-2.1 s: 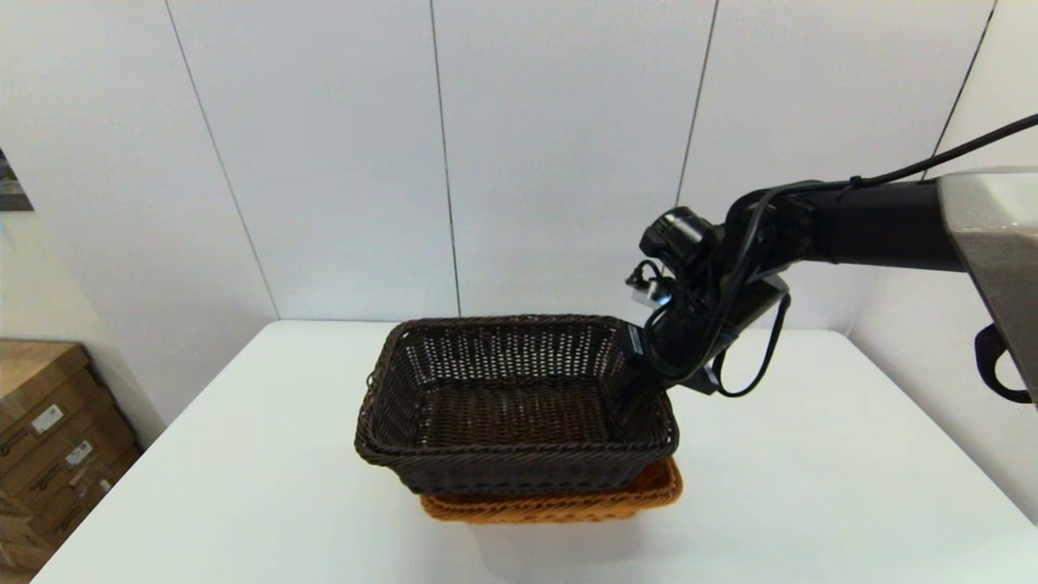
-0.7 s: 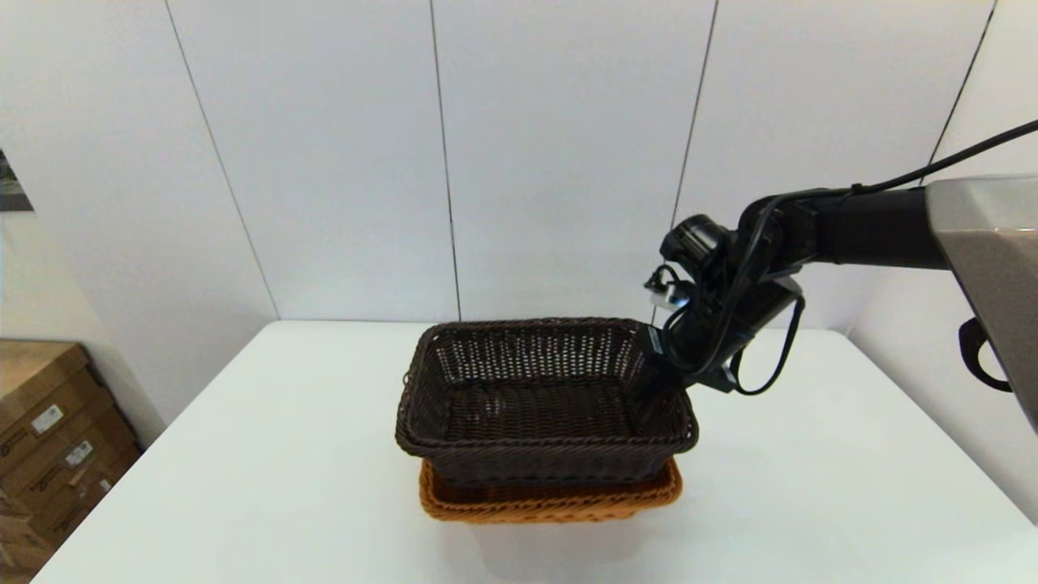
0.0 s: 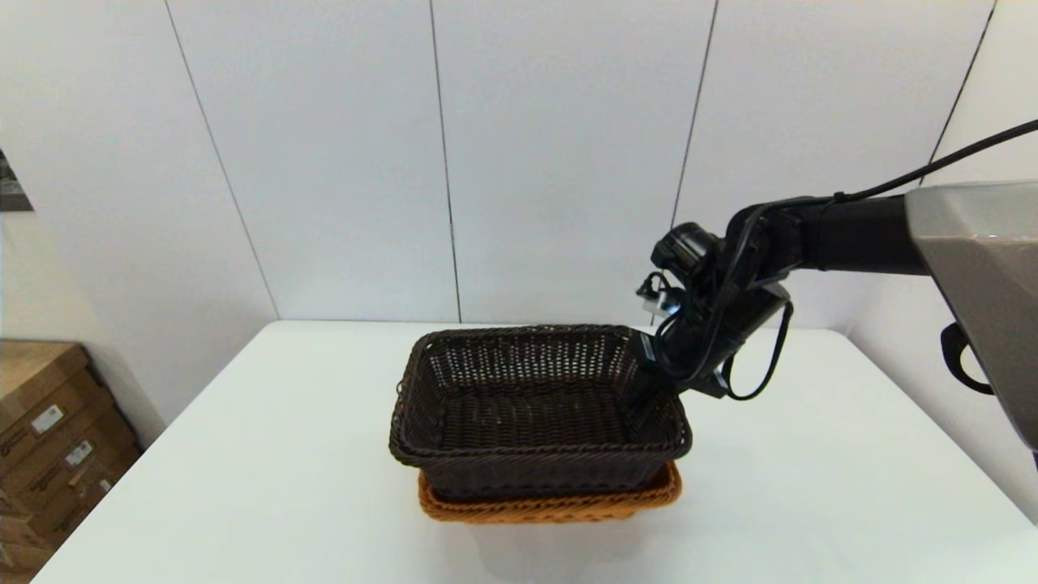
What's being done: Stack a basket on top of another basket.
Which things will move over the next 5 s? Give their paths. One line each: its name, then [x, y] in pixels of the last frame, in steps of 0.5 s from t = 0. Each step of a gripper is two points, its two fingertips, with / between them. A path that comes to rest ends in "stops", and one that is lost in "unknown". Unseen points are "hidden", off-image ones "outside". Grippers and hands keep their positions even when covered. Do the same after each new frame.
robot's right gripper: [630, 412]/[639, 415] [629, 414]/[638, 417] [626, 408]/[635, 411] [628, 410]/[636, 413] [632, 409]/[640, 412] [636, 407]/[644, 410] [623, 402]/[659, 414] [635, 377]/[686, 396] [709, 317]/[774, 348] [881, 428]/[971, 464] outside

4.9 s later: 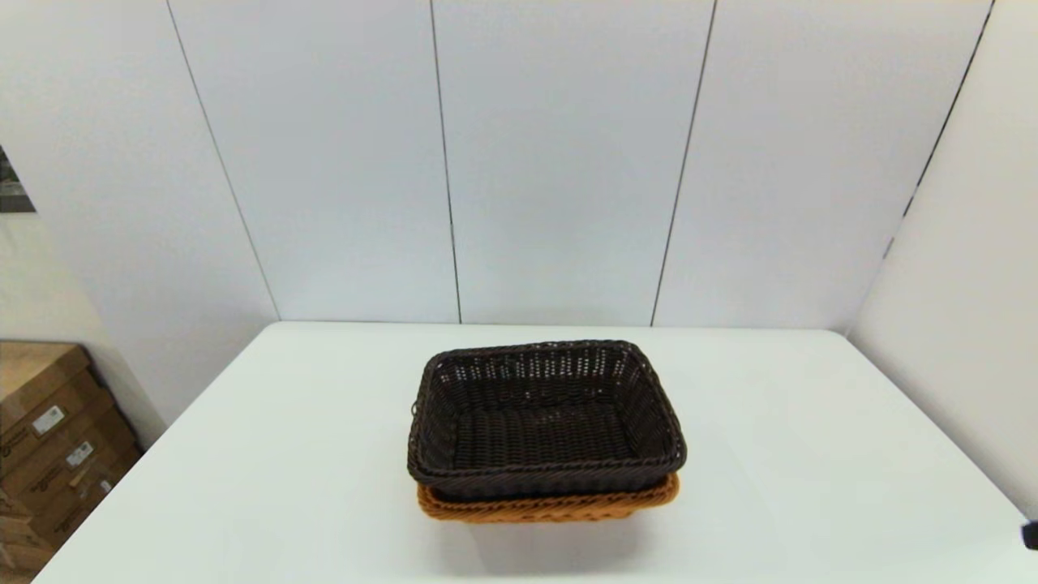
robot's right gripper: [1033, 546]/outside outside outside outside outside outside outside outside outside outside outside

